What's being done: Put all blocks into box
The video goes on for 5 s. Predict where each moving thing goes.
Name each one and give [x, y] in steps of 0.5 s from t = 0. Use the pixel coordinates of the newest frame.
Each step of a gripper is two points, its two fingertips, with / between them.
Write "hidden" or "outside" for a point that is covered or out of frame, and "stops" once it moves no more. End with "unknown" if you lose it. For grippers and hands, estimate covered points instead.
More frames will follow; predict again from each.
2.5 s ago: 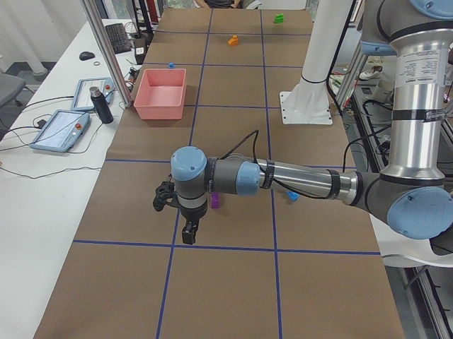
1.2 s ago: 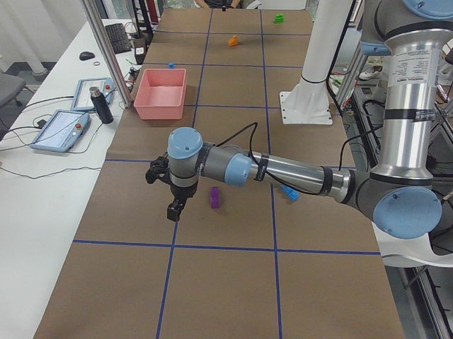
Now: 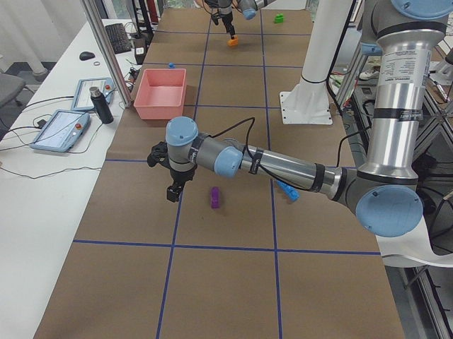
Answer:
orange block: [233, 41] [233, 40] [232, 40] [228, 32] [219, 17] [211, 3] [206, 5] [201, 8] [197, 12] [194, 17] [186, 32]
purple block: [215, 198] [215, 198] [215, 198] [215, 198] [215, 198] [215, 198] [215, 198] [215, 198] [216, 197] [218, 195] [217, 186]
robot's left gripper: [176, 200]/[189, 180] [176, 195]/[189, 176] [177, 192]/[190, 173] [176, 189]/[190, 170] [186, 182]/[203, 169] [200, 195]/[219, 185] [205, 202]/[223, 193] [203, 203]/[220, 194] [205, 205]/[223, 196] [211, 204]/[223, 197] [220, 186]/[225, 181]
robot's right gripper: [234, 40]/[229, 33] [235, 44]/[230, 38] [236, 44]/[234, 42] [234, 30]/[232, 28] [225, 12]/[224, 10] [212, 5]/[212, 3] [204, 5]/[204, 5] [200, 9]/[201, 8] [197, 15]/[198, 14] [194, 21]/[195, 20] [185, 26]/[186, 25]

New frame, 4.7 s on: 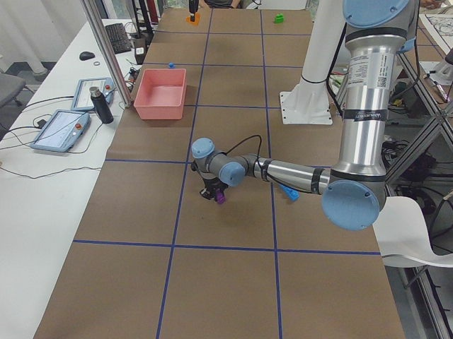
orange block: [193, 19] [182, 38] [172, 58] [168, 71] [169, 77] [170, 84] stops
purple block: [219, 195] [216, 181] [213, 166] [202, 145] [183, 116] [165, 88] [155, 72] [155, 72] [154, 76] [156, 84] [161, 97]
robot's left gripper: [216, 199]/[222, 195] [220, 179]/[226, 174] [214, 170]/[219, 164] [204, 155]/[209, 149] [191, 121]/[195, 115] [172, 89]/[174, 83] [161, 78]/[163, 72] [161, 78]/[162, 73] [160, 82]/[161, 78] [160, 87]/[162, 77] [162, 85]/[164, 72]
robot's right gripper: [192, 22]/[194, 21] [178, 31]/[179, 30] [166, 57]/[166, 55] [169, 76]/[169, 73] [163, 67]/[165, 61] [165, 53]/[165, 47] [166, 57]/[166, 49] [167, 66]/[166, 57] [171, 72]/[171, 63] [172, 71]/[172, 67] [166, 63]/[166, 60]

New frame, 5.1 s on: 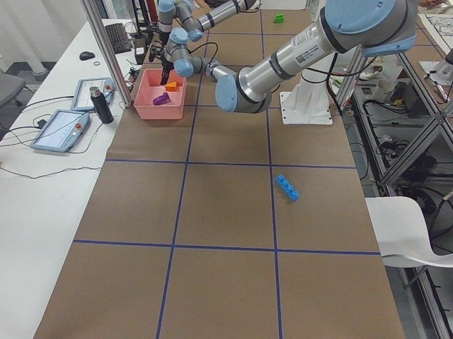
small blue block: hidden hidden hidden hidden [160, 78] [158, 88] [156, 95] stops
robot's left gripper: [162, 84]/[165, 71] [165, 76]/[168, 63] [182, 106]/[188, 94] [212, 141]/[219, 128] [244, 161]/[253, 148] [265, 171]/[276, 159] [276, 175]/[287, 163] [280, 182]/[291, 170] [281, 187]/[292, 175] [285, 188]/[294, 178] [288, 183]/[292, 178]
robot's right gripper: [165, 60]/[165, 57] [159, 51]/[159, 49] [158, 68]/[158, 65] [160, 78]/[160, 75] [160, 79]/[161, 75] [159, 75]/[161, 67] [165, 53]/[168, 46] [186, 31]/[188, 24] [198, 20]/[198, 13] [206, 13]/[204, 5] [211, 8]/[208, 1]

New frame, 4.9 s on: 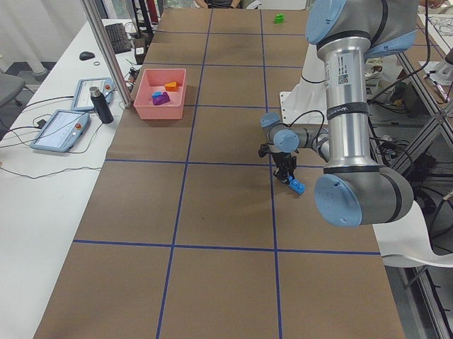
long blue block: [292, 182] [270, 157] [249, 131] [221, 107] [186, 85] [154, 64] [155, 74] [157, 85] [154, 91] [149, 96] [146, 101]
robot's left gripper: [288, 184]/[292, 179] [285, 166]/[289, 162] [254, 138]/[258, 132] [217, 107]/[219, 101] [182, 76]/[184, 70] [152, 68]/[154, 62] [151, 73]/[153, 68] [157, 85]/[158, 80] [160, 87]/[163, 74] [162, 85]/[165, 72] [164, 83]/[167, 70]
robot's right gripper: [210, 9]/[208, 1] [218, 6]/outside [234, 5]/outside [251, 8]/[247, 2] [263, 10]/[259, 6] [271, 12]/[267, 8] [275, 15]/[271, 12] [277, 16]/[272, 12] [274, 16]/[269, 13] [272, 15]/[267, 12] [276, 16]/[272, 13]

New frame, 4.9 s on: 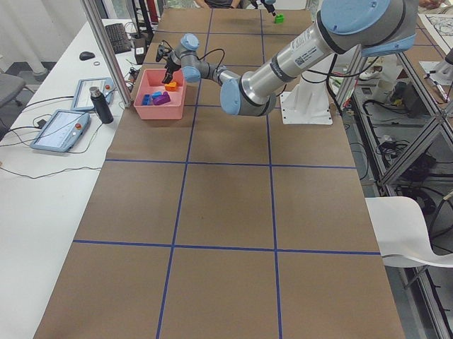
green block: [279, 18] [279, 18] [279, 18] [279, 18] [279, 18] [276, 16] hidden hidden hidden hidden [187, 17]
robot's left gripper: [163, 83]/[166, 70] [167, 82]/[170, 69] [170, 81]/[172, 68] [170, 82]/[173, 69] [172, 82]/[174, 69] [173, 81]/[176, 68] [175, 80]/[177, 66] [173, 77]/[175, 64] [158, 96]/[160, 81] [154, 134]/[156, 118] [153, 161]/[156, 145]
robot's right gripper: [276, 16]/[271, 13] [279, 16]/[275, 13] [280, 16]/[276, 14] [281, 17]/[277, 14] [280, 18]/[278, 17] [277, 17]/[275, 16] [271, 7]/[269, 5] outside outside outside [180, 18]/[180, 15]

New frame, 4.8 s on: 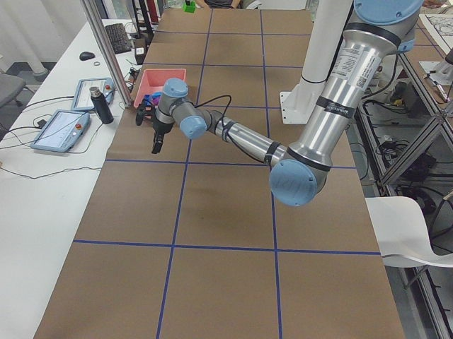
green block: [189, 6] [185, 35] [181, 63] [177, 91] stops
robot's left gripper: [154, 153]/[156, 136] [152, 173]/[155, 156] [150, 186]/[154, 169] [153, 187]/[157, 170] [162, 194]/[171, 179] [180, 211]/[191, 192] [194, 234]/[203, 212] [205, 244]/[211, 220] [209, 247]/[215, 222] [209, 250]/[216, 225] [207, 254]/[213, 228]
robot's right gripper: [188, 5]/[187, 2] [168, 39]/[168, 36] [158, 63]/[158, 61] [158, 63]/[159, 55] [171, 38]/[171, 31] [192, 18]/[191, 10] [210, 17]/[210, 11] [218, 15]/[218, 9] [222, 11]/[222, 6] [226, 7]/[226, 2] [230, 1]/outside

